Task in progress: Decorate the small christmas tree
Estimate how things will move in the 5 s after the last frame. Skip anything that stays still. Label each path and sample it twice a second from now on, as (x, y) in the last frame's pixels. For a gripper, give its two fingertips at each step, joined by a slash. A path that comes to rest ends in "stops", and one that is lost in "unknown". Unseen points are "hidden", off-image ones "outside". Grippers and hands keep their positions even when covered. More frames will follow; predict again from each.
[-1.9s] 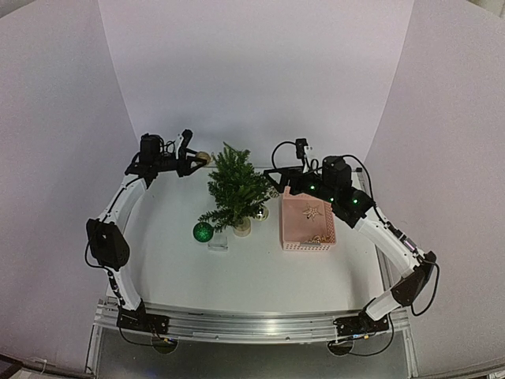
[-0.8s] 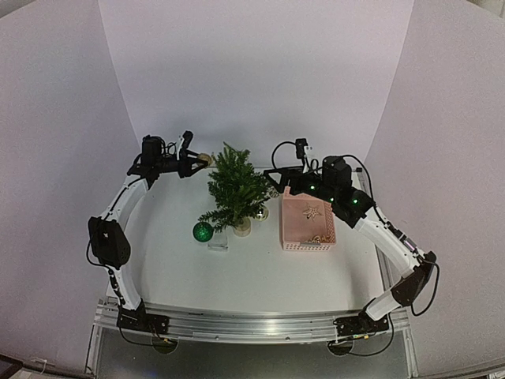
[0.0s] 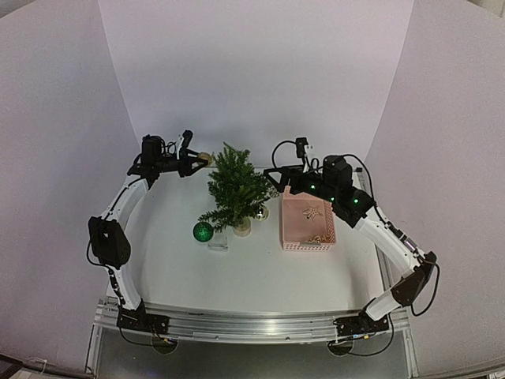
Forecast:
gold glitter ball ornament: (204, 159) (204, 160) (209, 163) (217, 168) (212, 169) stops
left gripper: (208, 163)/(204, 156) (209, 163)/(204, 156) (210, 164)/(205, 157) (210, 165)/(206, 157) (206, 163)/(202, 154) (199, 164)/(193, 152) (188, 173)/(178, 162) (187, 180)/(176, 169) (187, 179)/(176, 169) (186, 176)/(174, 167) (185, 172)/(173, 164)
right gripper: (263, 172)/(264, 170) (263, 172)/(264, 170) (263, 172)/(265, 169) (269, 169)/(271, 167) (286, 166)/(289, 163) (307, 179)/(310, 176) (307, 210)/(311, 206) (311, 232)/(309, 222) (312, 242)/(309, 235) stops

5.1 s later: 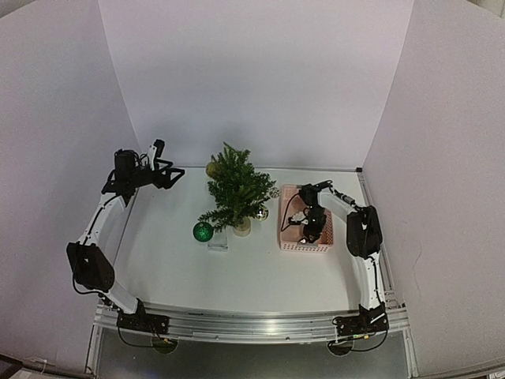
gold finial ornament: (311, 238) (303, 232) (311, 208) (300, 186) (233, 203) (205, 203) (204, 198) (205, 193) (206, 193) (206, 191) (207, 188)
left gripper: (185, 171)/(173, 163) (184, 170)/(172, 162) (184, 167)/(173, 157) (200, 194)/(194, 167) (204, 203)/(200, 176) (202, 212)/(200, 185) (201, 211)/(202, 190) (200, 203)/(200, 195) stops
right gripper: (310, 242)/(309, 236) (307, 235)/(305, 229) (314, 211)/(312, 205) (303, 189)/(301, 183) (237, 206)/(236, 199) (212, 204)/(211, 197) (211, 196)/(208, 190) (210, 190)/(206, 183) (210, 190)/(205, 183) (213, 190)/(207, 179) (216, 196)/(219, 181)

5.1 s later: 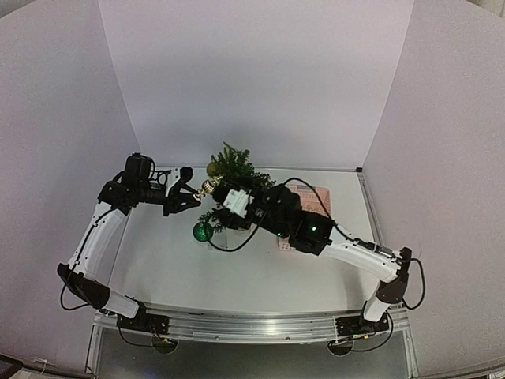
gold finial ornament: (207, 188) (205, 195) (203, 205) (201, 208) (200, 189) (194, 174) (193, 180) (194, 184) (197, 188) (196, 195) (197, 199)
left gripper: (201, 203)/(199, 193) (197, 208)/(196, 198) (194, 214)/(195, 205) (192, 214)/(194, 204) (193, 199)/(193, 190) (189, 187)/(186, 178) (189, 194)/(185, 184) (190, 198)/(186, 189) (192, 203)/(189, 193) (192, 209)/(189, 200) (192, 212)/(189, 203)
right gripper: (216, 197)/(222, 182) (242, 198)/(245, 186) (236, 203)/(238, 194) (234, 208)/(236, 201) (242, 207)/(245, 200) (247, 204)/(249, 197) stops

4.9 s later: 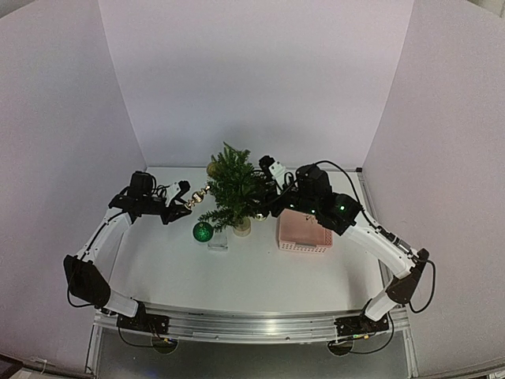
gold finial ornament: (196, 198) (199, 200) (198, 200) (190, 198) (187, 210) (187, 225) (189, 231) stops
left gripper: (192, 212)/(189, 203) (194, 213)/(191, 205) (193, 213)/(190, 205) (182, 210)/(181, 201) (179, 218)/(179, 208) (178, 228)/(181, 219) (178, 233)/(183, 224) stops
right gripper: (247, 204)/(249, 197) (247, 204)/(249, 197) (247, 204)/(249, 197) (247, 203)/(249, 197) (231, 205)/(233, 199) (213, 215)/(215, 208) (206, 222)/(207, 216) (204, 227)/(204, 222) (204, 229)/(203, 224) stops

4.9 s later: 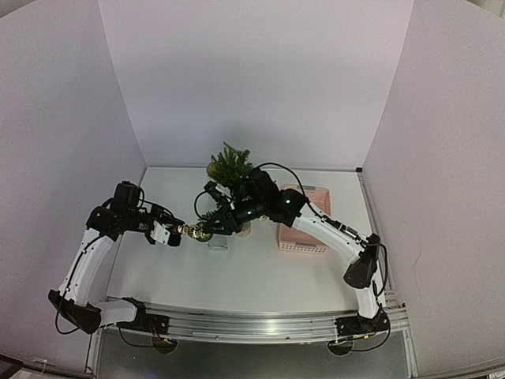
gold finial ornament: (192, 231) (195, 231) (198, 230) (202, 229) (217, 237) (236, 238) (238, 237) (235, 239) (218, 224) stops
left gripper: (181, 233)/(185, 223) (185, 235)/(188, 225) (189, 237)/(190, 226) (196, 239)/(197, 225) (201, 234)/(202, 215) (213, 222)/(213, 209) (218, 220)/(218, 211) (221, 223)/(221, 215) (223, 224)/(222, 216) (223, 219)/(222, 215) (223, 218)/(222, 215)
right gripper: (203, 231)/(202, 228) (207, 227)/(206, 224) (211, 223)/(211, 220) (213, 219)/(213, 216) (213, 218)/(213, 216) (215, 217)/(215, 215) (217, 218)/(217, 215) (219, 217)/(219, 214) stops

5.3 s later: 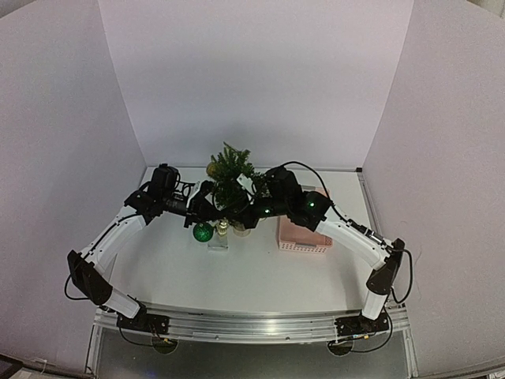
gold finial ornament: (222, 227) (223, 231) (223, 231) (225, 231) (229, 234) (227, 233) (223, 229) (225, 229) (226, 229) (229, 232) (234, 234)
left gripper: (223, 216)/(222, 214) (222, 221)/(222, 212) (222, 222)/(222, 211) (222, 220)/(222, 211) (223, 220)/(222, 212) (223, 219)/(222, 211) (223, 218)/(222, 210) (223, 216)/(222, 210) (225, 214)/(223, 211) (229, 219)/(228, 215) (231, 223)/(231, 219)
right gripper: (223, 215)/(223, 212) (223, 215)/(223, 212) (223, 215)/(223, 213) (223, 215)/(223, 213) (223, 215)/(223, 212) (223, 214)/(223, 211) (223, 212)/(223, 210) (223, 212)/(223, 210) (226, 213)/(226, 211) (230, 218)/(230, 215) (233, 221)/(233, 219)

